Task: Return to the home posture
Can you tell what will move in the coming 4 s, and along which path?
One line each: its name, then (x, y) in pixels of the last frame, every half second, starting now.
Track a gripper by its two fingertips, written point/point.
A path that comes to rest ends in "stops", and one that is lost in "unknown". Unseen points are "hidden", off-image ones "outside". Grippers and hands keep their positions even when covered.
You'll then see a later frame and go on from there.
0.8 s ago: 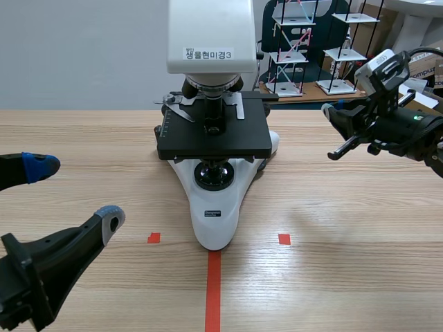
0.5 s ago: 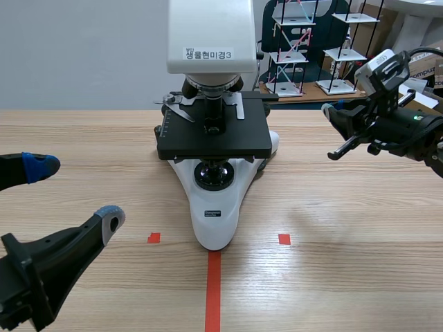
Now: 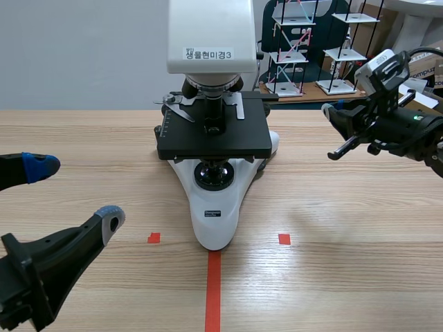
robot's right gripper: (329, 107)/(330, 107) (329, 123)/(330, 122) (334, 165)/(378, 133) (332, 232)/(393, 167) (334, 226)/(395, 163) (334, 226)/(395, 164) (334, 226)/(395, 164) (334, 229)/(394, 166) (333, 231)/(393, 167)

